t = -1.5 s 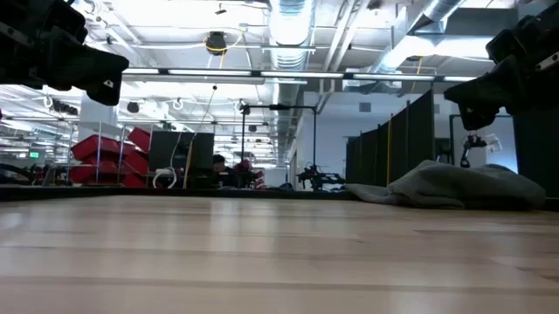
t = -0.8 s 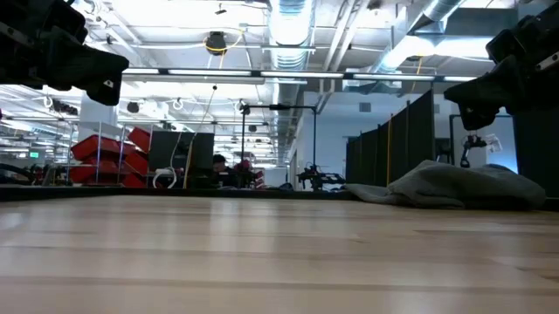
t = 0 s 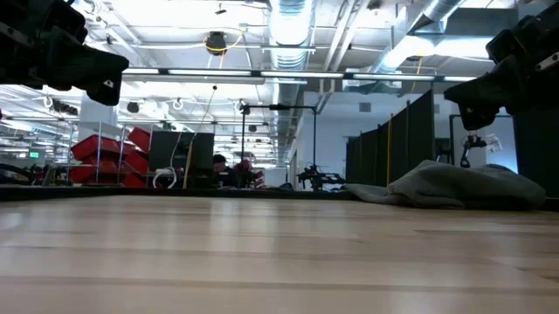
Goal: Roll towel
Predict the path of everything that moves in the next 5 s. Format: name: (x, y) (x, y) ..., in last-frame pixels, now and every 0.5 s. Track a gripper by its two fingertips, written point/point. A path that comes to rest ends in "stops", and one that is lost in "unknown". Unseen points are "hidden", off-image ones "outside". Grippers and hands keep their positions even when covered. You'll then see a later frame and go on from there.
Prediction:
grey towel: (454, 187) (454, 187) (454, 187) (454, 187) (454, 187) (454, 187) (454, 187) (454, 187) (440, 181) (372, 142) (398, 145)
left gripper: (128, 62)/(123, 60) (130, 51)/(124, 49) (131, 40)/(126, 37) (148, 61)/(143, 59) (165, 82)/(161, 80) (169, 98)/(165, 95) (170, 113)/(166, 110) (171, 128)/(167, 124) (187, 99)/(182, 96) (224, 69)/(220, 66) (291, 89)/(288, 86)
right gripper: (444, 95)/(449, 92) (441, 89)/(446, 87) (438, 84)/(444, 81) (430, 108)/(435, 106) (421, 132)/(427, 132) (422, 147)/(432, 147) (424, 159)/(439, 159) (427, 172)/(447, 172) (413, 144)/(422, 144) (351, 27)/(358, 27) (434, 0)/(441, 0)

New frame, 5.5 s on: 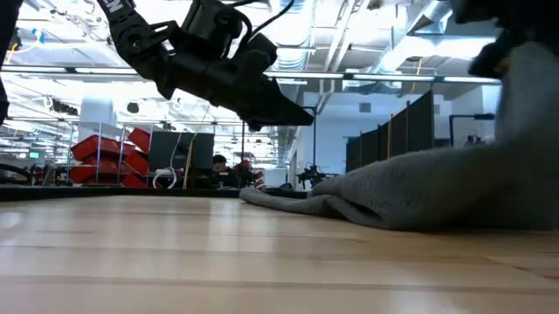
grey towel: (445, 181) (445, 195) (404, 186) (367, 191) (358, 197) (352, 197) (347, 197) (346, 197) (356, 181) (392, 164) (387, 205)
left gripper: (314, 120)/(310, 118) (341, 192)/(344, 188) (283, 197)/(288, 195) (240, 197)/(246, 196) (245, 181)/(249, 181) (228, 194)/(233, 194) (221, 195)/(227, 195) (220, 195)/(225, 195) (219, 195)/(225, 195) (214, 196)/(219, 196) (205, 196)/(210, 196)
right gripper: (521, 54)/(529, 52) outside outside (555, 167)/(557, 166) outside (433, 162)/(447, 162) (382, 183)/(409, 185) (382, 190)/(393, 190) (371, 132)/(378, 133) (431, 74)/(438, 75) outside

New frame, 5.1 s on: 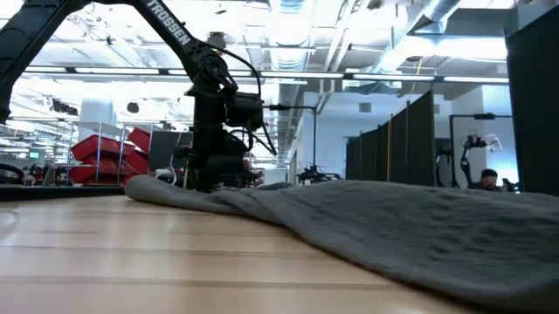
grey towel: (384, 216) (376, 216) (367, 215) (360, 218) (348, 224) (345, 226) (336, 220) (323, 214) (323, 214) (322, 214) (318, 218)
left gripper: (204, 195)/(209, 195) (191, 191)/(196, 190) (179, 186)/(183, 185) (129, 197)/(135, 197) (98, 176)/(104, 175) (131, 197)/(137, 196) (137, 201)/(143, 200) (141, 198)/(147, 197) (159, 194)/(164, 193) (150, 200)/(156, 199) (150, 200)/(156, 199)
right gripper: outside outside outside (480, 206)/(488, 207) (501, 209)/(510, 209) (437, 189)/(445, 190) (445, 199)/(452, 199) (396, 174)/(403, 174) (275, 177)/(280, 179) (209, 205)/(222, 198) (208, 218)/(229, 206)

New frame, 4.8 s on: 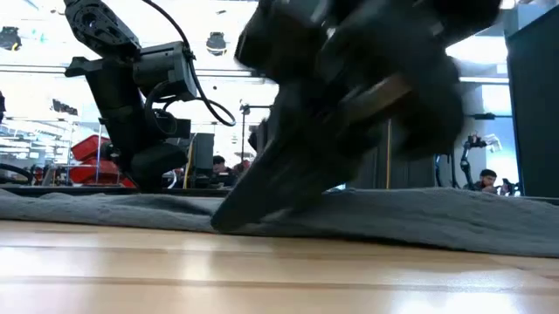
grey towel: (320, 215) (316, 223) (313, 230) (307, 230) (303, 231) (300, 232) (295, 233) (288, 231) stops
left gripper: (150, 200)/(156, 199) (150, 200)/(156, 199) (148, 200)/(155, 199) (135, 199)/(142, 198) (104, 201)/(112, 200) (74, 203)/(82, 202) (49, 204)/(59, 204) outside outside outside outside
right gripper: (216, 225)/(238, 202) (196, 209)/(217, 211) (197, 193)/(275, 218) (245, 181)/(505, 229) (290, 192)/(460, 224) (336, 202)/(415, 218) (381, 212)/(388, 215) (423, 217)/(433, 219) (411, 214)/(422, 218) (417, 215)/(428, 218) (415, 215)/(426, 218)

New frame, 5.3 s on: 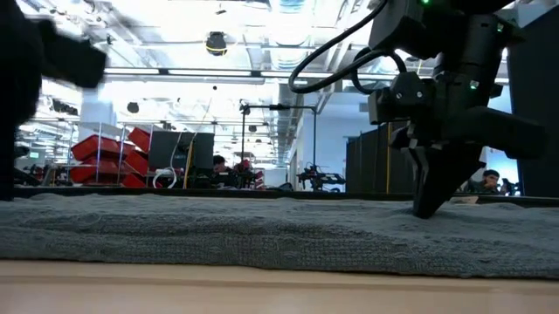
grey towel: (284, 230) (277, 226) (275, 225) (277, 225) (279, 224) (279, 225) (279, 226) (279, 226) (282, 224) (285, 222) (293, 220)
left gripper: (0, 208)/(5, 208) outside outside outside (91, 204)/(100, 203) (75, 206)/(84, 205) (64, 206)/(74, 205) (65, 201)/(75, 201) (78, 190)/(88, 189) (107, 185)/(115, 185) (196, 208)/(203, 207)
right gripper: (414, 215)/(425, 217) (418, 215)/(430, 216) (417, 211)/(428, 213) (460, 173)/(470, 174) (504, 136)/(512, 137) outside outside outside outside (498, 156)/(506, 157) (460, 143)/(467, 145)

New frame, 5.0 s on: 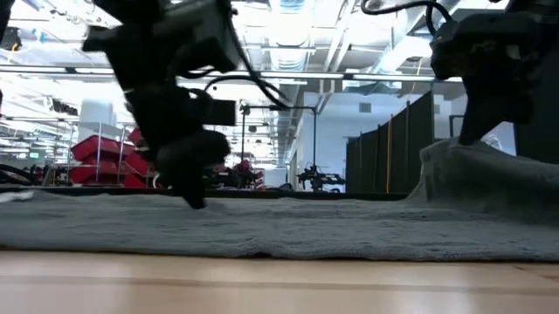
grey towel: (293, 220) (314, 219) (324, 220) (296, 217) (252, 211) (253, 217) (251, 221) (243, 222) (234, 223) stops
left gripper: (196, 208)/(203, 207) (266, 208)/(273, 207) (263, 174)/(269, 173) (147, 90)/(152, 90) (54, 49)/(62, 48) (34, 97)/(42, 97) (14, 156)/(18, 156) (0, 201)/(0, 201) (14, 184)/(16, 184) (49, 144)/(55, 142) (145, 197)/(155, 196)
right gripper: (460, 143)/(467, 145) (436, 126)/(442, 128) (410, 113)/(416, 115) (323, 90)/(329, 93) (199, 68)/(204, 73) (197, 100)/(208, 109) (207, 143)/(220, 151) (198, 175)/(209, 180) (198, 177)/(210, 182) (294, 189)/(306, 193) (318, 202)/(331, 206)

